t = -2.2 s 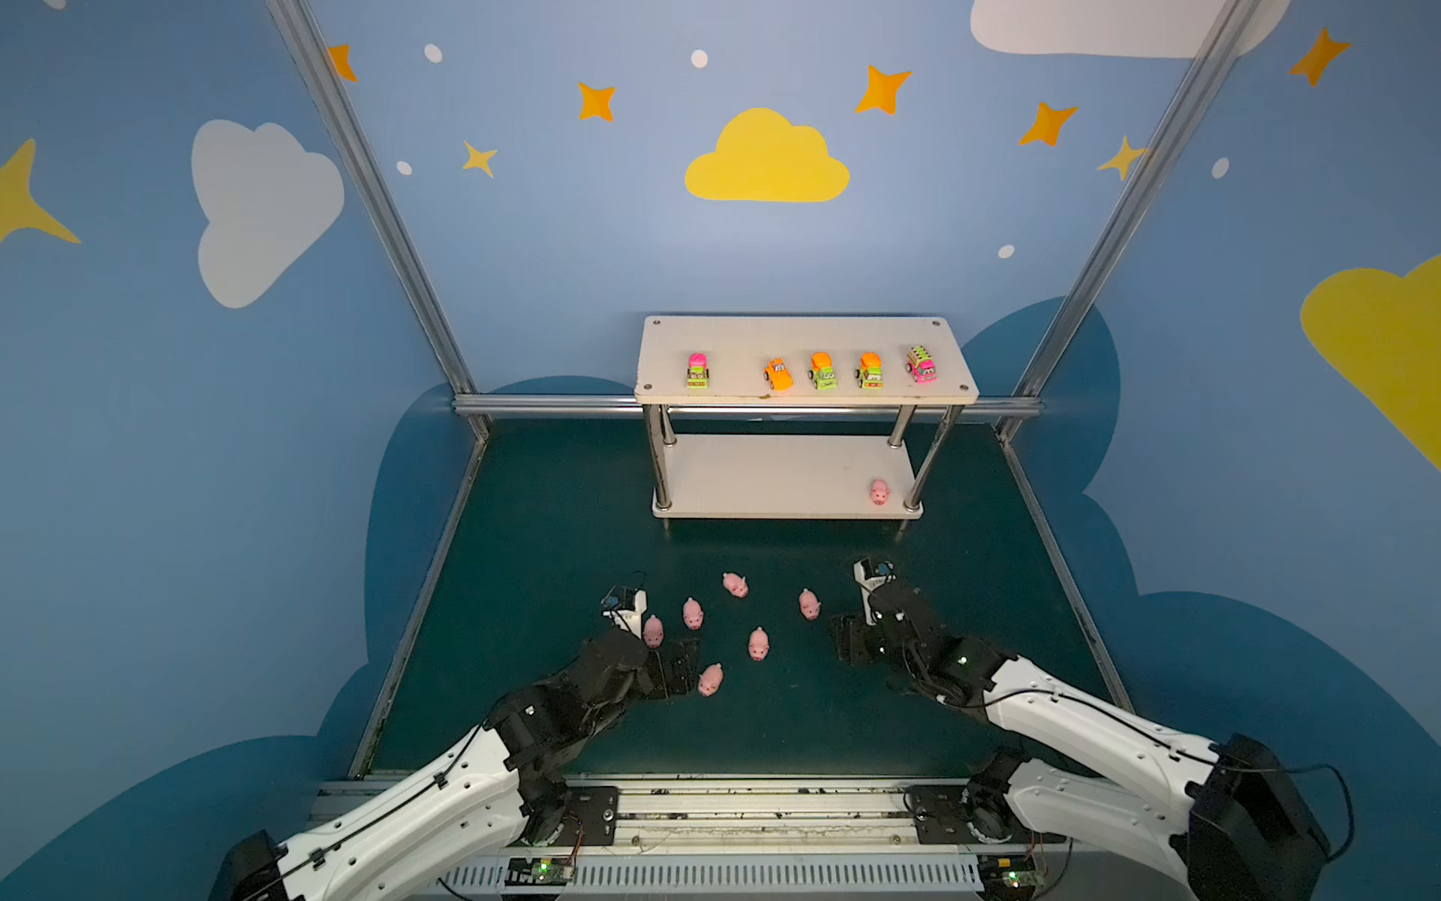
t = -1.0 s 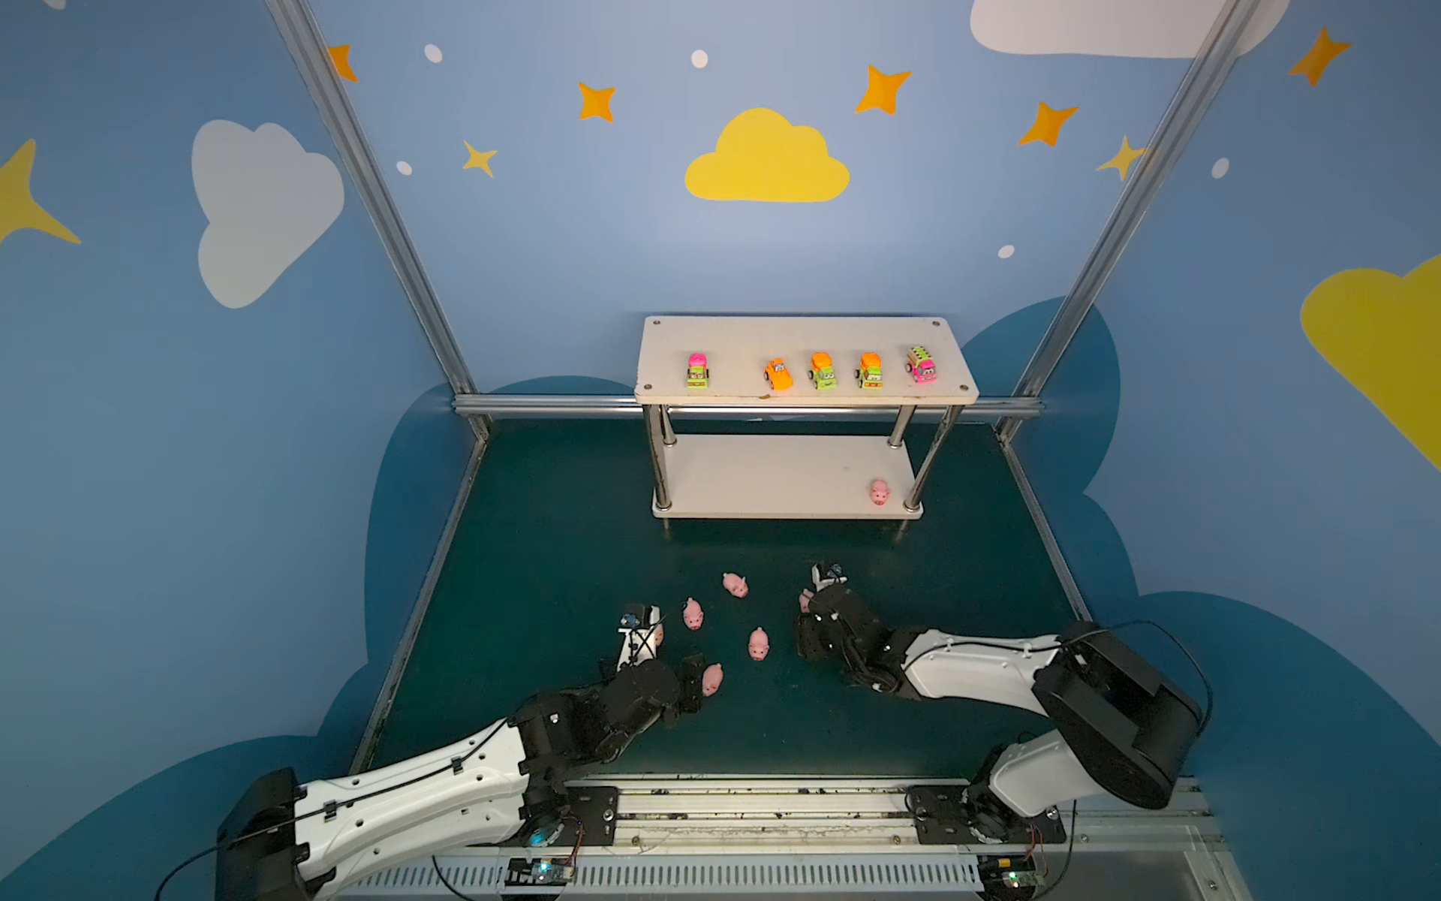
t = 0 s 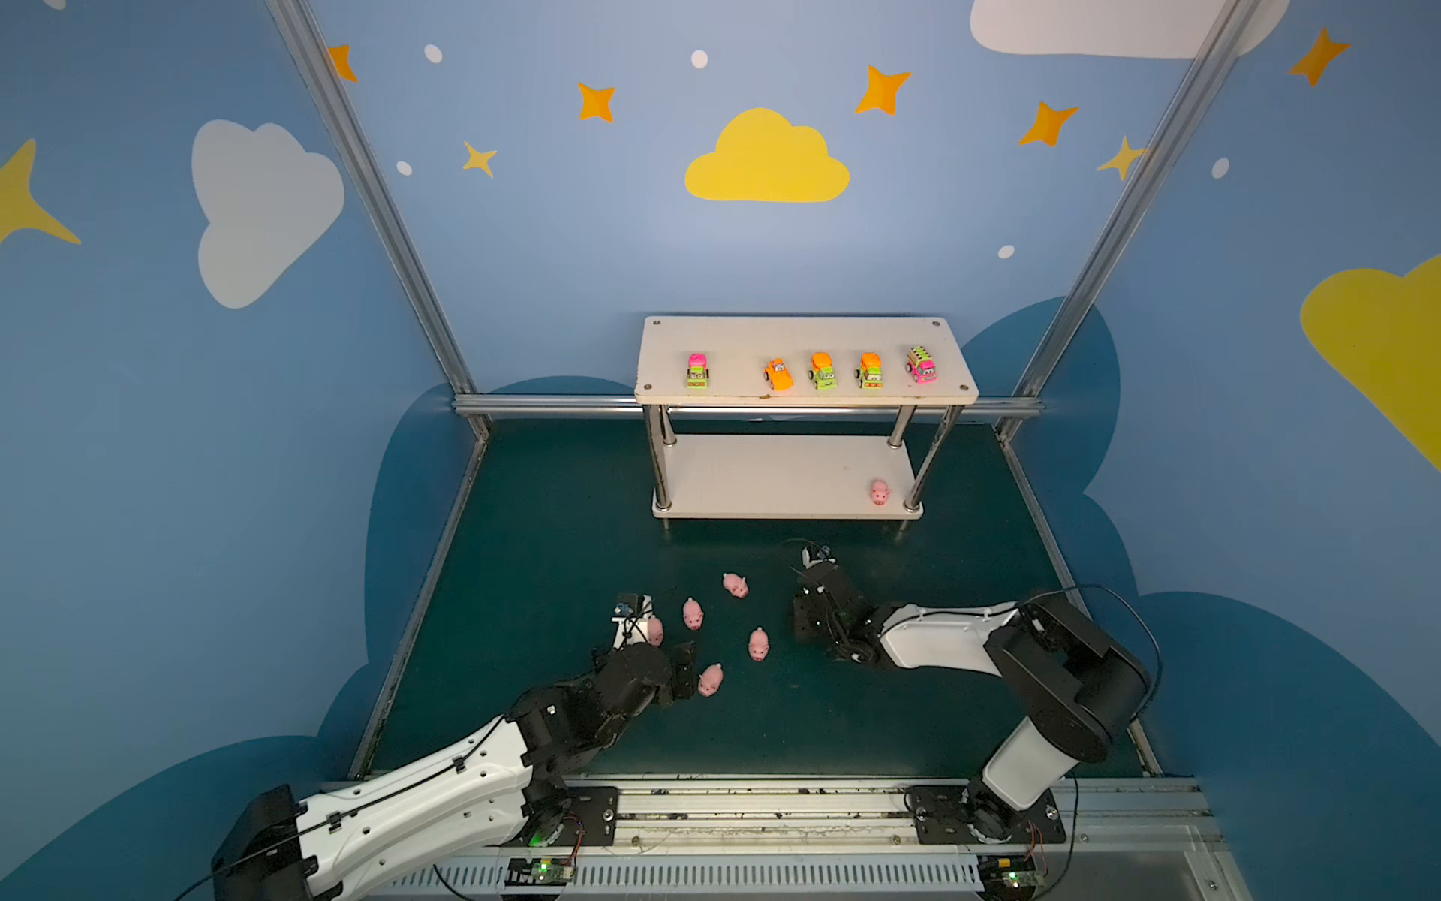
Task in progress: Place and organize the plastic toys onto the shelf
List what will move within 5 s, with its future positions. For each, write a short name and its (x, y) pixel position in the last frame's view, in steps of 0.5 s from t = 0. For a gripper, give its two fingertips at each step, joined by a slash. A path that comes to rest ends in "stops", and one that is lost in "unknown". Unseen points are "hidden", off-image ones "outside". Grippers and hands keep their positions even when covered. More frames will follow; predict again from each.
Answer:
left gripper: (673, 642)/(698, 653) (673, 642)/(698, 653) (672, 641)/(697, 652) (668, 637)/(693, 647) (663, 628)/(688, 637) (667, 617)/(692, 627) (676, 606)/(700, 617) (666, 604)/(691, 615) (653, 613)/(678, 624) stops
right gripper: (797, 606)/(819, 599) (799, 606)/(818, 599) (806, 582)/(823, 575) (825, 533)/(841, 528) (835, 497)/(851, 492) (838, 491)/(854, 487) (842, 491)/(858, 487) (838, 478)/(862, 473) (838, 509)/(860, 500) (811, 583)/(833, 572) (790, 626)/(811, 613)

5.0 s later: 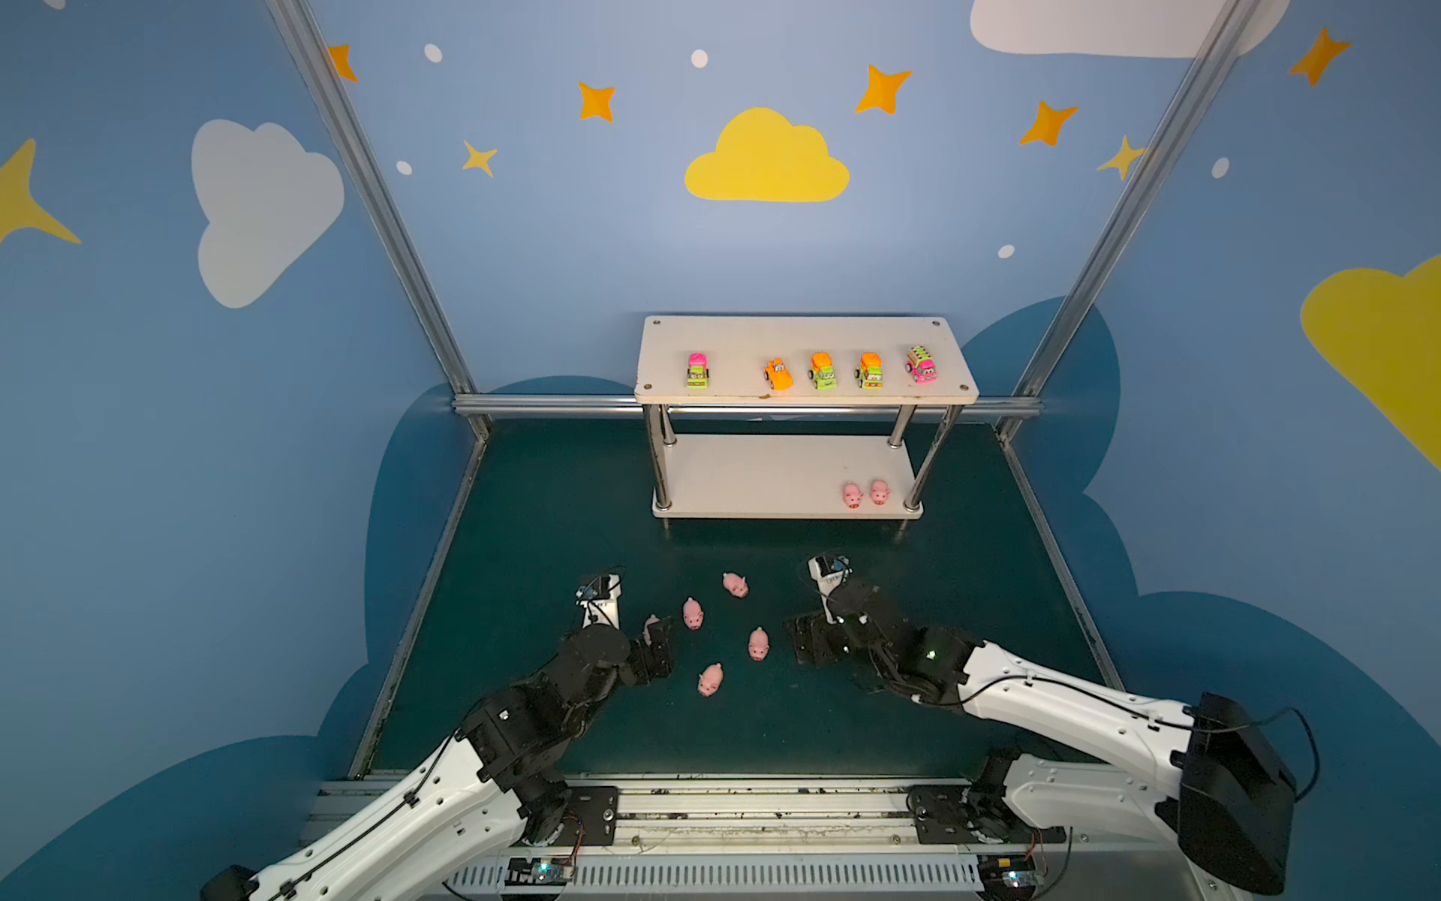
left gripper: (646, 617)/(671, 626) (639, 637)/(666, 644) (639, 640)/(666, 646) (639, 640)/(666, 646) (639, 640)/(666, 646) (639, 640)/(666, 646) (657, 624)/(682, 633) (684, 592)/(709, 604) (702, 568)/(725, 581) stops
right gripper: (790, 626)/(811, 613) (752, 658)/(772, 644) (743, 651)/(768, 640) (745, 649)/(765, 637) (748, 647)/(764, 636) (752, 633)/(768, 624) (783, 583)/(799, 577) (806, 520)/(822, 514) (815, 493)/(831, 489) stops

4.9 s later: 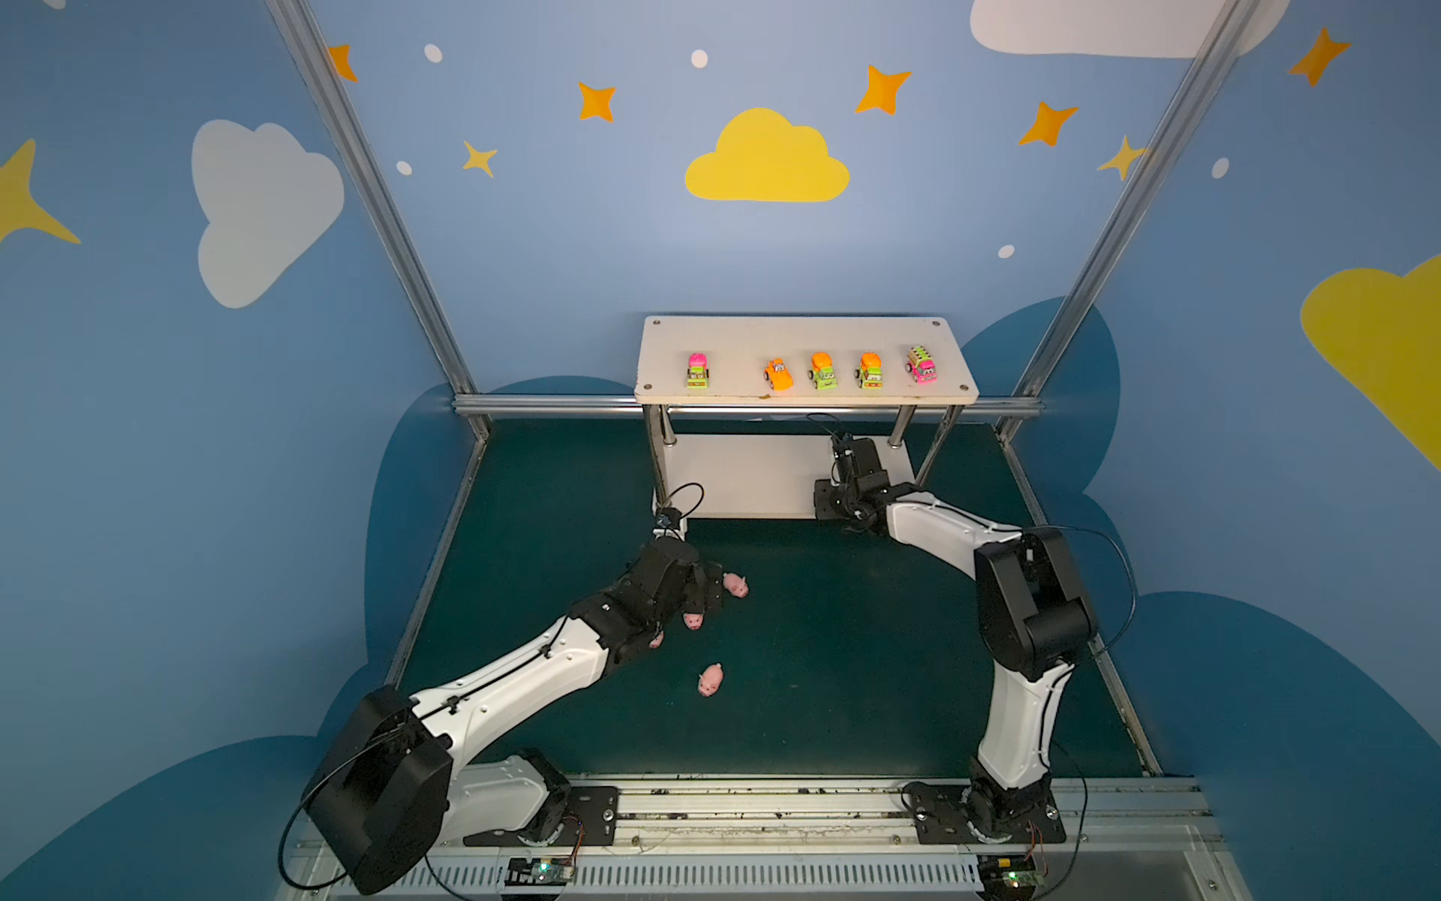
left gripper: (700, 561)/(723, 574) (691, 563)/(714, 575) (682, 565)/(704, 576) (659, 595)/(683, 607) (653, 629)/(677, 639) (655, 643)/(680, 652) (657, 641)/(682, 650) (661, 636)/(686, 646) (662, 633)/(687, 642) stops
right gripper: (819, 493)/(835, 489) (819, 495)/(837, 490) (818, 497)/(839, 491) (808, 553)/(831, 544) (798, 607)/(820, 594) (788, 627)/(808, 613) (772, 626)/(792, 611) (760, 621)/(780, 605) (744, 611)/(764, 595) (728, 597)/(748, 582) (721, 591)/(743, 577)

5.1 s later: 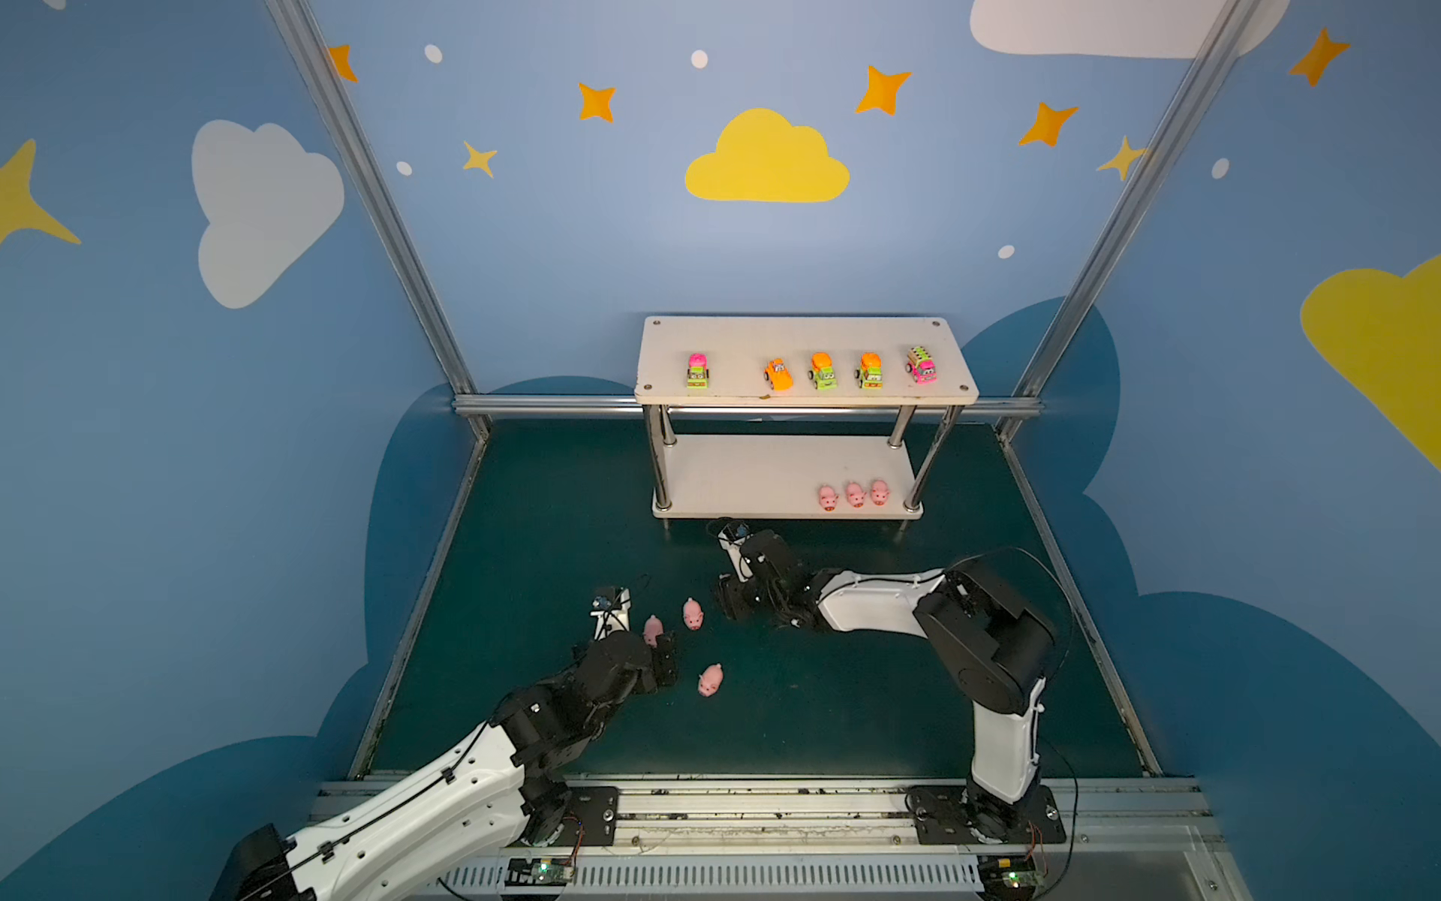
right gripper: (720, 590)/(743, 577) (721, 590)/(742, 577) (723, 590)/(739, 579) (727, 591)/(743, 580) (740, 597)/(756, 586) (755, 585)/(771, 575) (773, 548)/(789, 542) (781, 505)/(797, 500) (788, 492)/(804, 487) stops

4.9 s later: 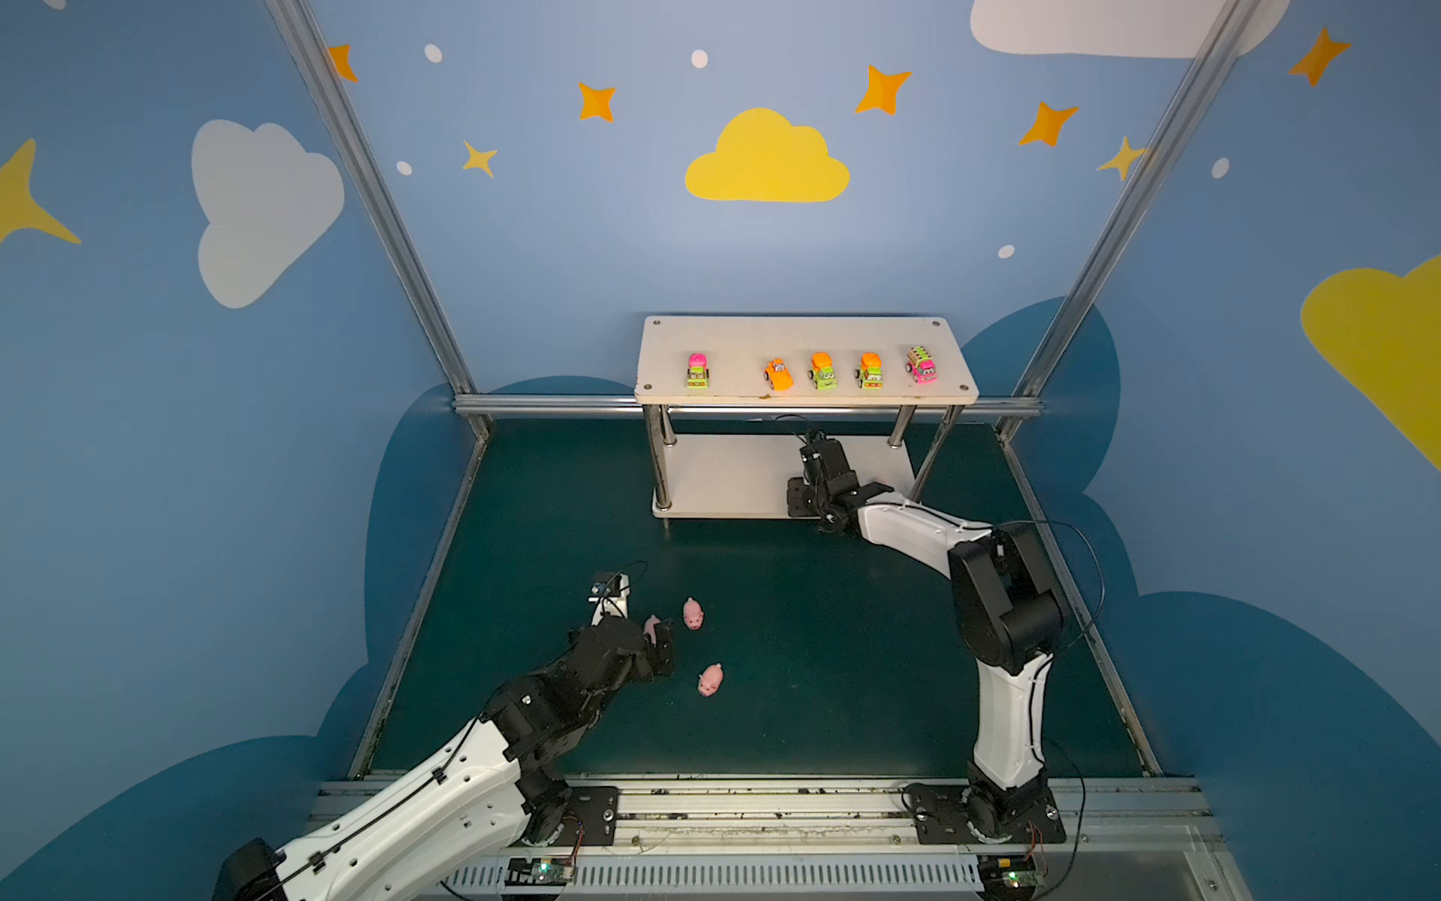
left gripper: (648, 619)/(673, 626) (646, 617)/(671, 626) (644, 617)/(669, 626) (644, 617)/(669, 626) (642, 615)/(666, 624) (639, 613)/(664, 622) (651, 619)/(676, 628) (666, 642)/(691, 653) (654, 653)/(678, 663) (645, 660)/(669, 670) (638, 662)/(663, 673)
right gripper: (795, 493)/(811, 489) (795, 493)/(811, 489) (793, 493)/(813, 489) (790, 491)/(815, 487) (788, 487)/(813, 480) (781, 527)/(804, 520) (788, 586)/(811, 574) (775, 640)/(795, 626) (739, 683)/(756, 666) (711, 702)/(726, 684) (690, 704)/(706, 686)

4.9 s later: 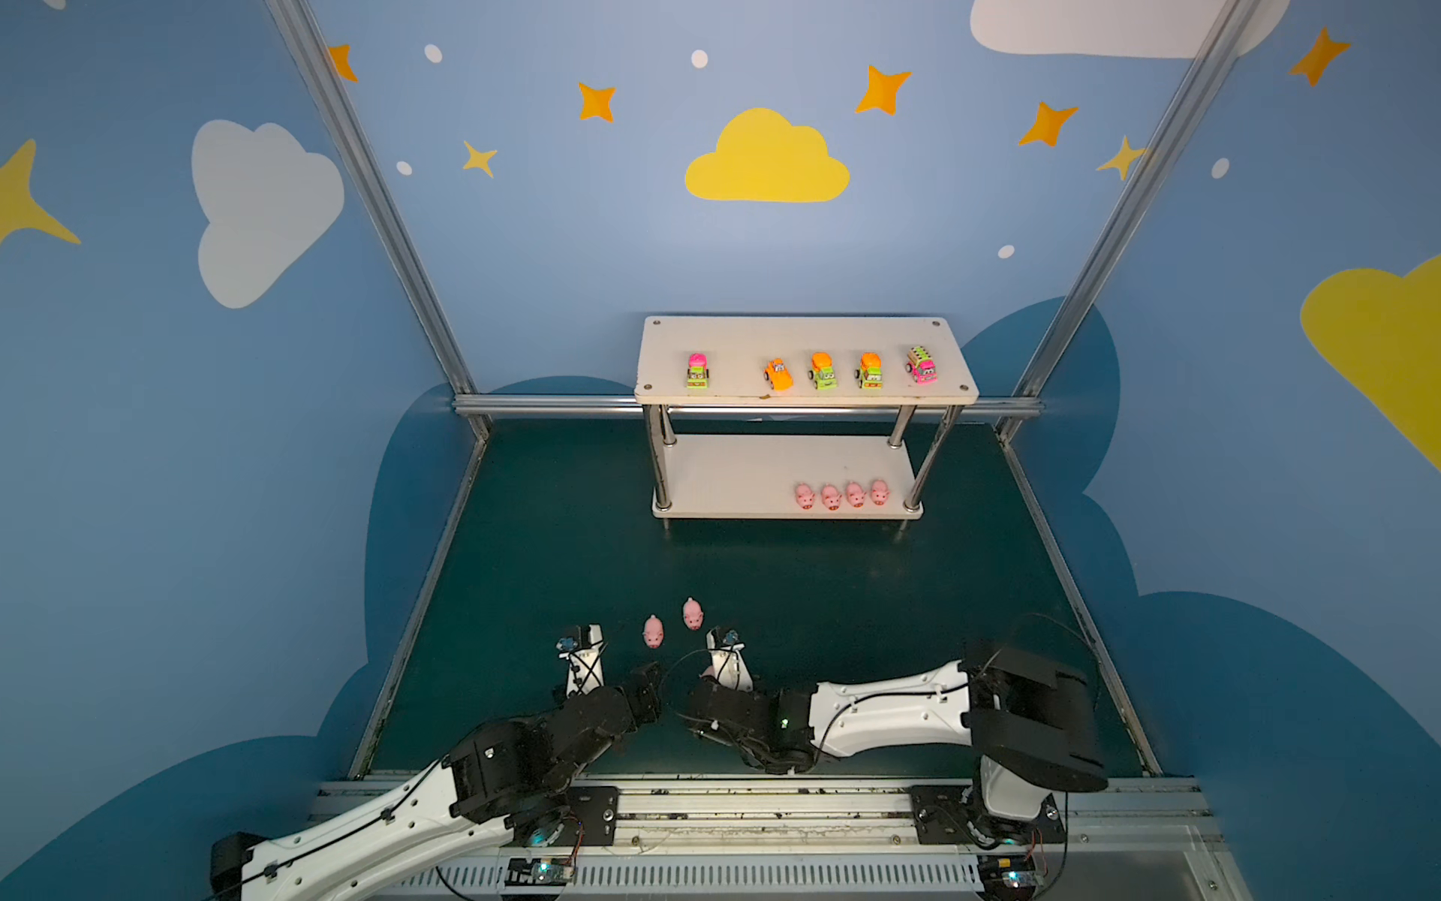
left gripper: (639, 662)/(664, 673) (633, 662)/(657, 673) (628, 662)/(653, 673) (626, 662)/(651, 673) (624, 662)/(649, 673) (628, 660)/(653, 671) (632, 657)/(657, 669) (637, 654)/(662, 665) (645, 643)/(670, 652) (652, 618)/(676, 627) (655, 603)/(680, 612)
right gripper: (691, 705)/(707, 687) (682, 701)/(700, 683) (680, 696)/(698, 678) (678, 688)/(694, 672) (676, 683)/(691, 669) (676, 680)/(689, 667) (679, 680)/(693, 667) (693, 665)/(706, 652) (741, 587)/(755, 576) (767, 513)/(783, 506) (766, 489)/(782, 482)

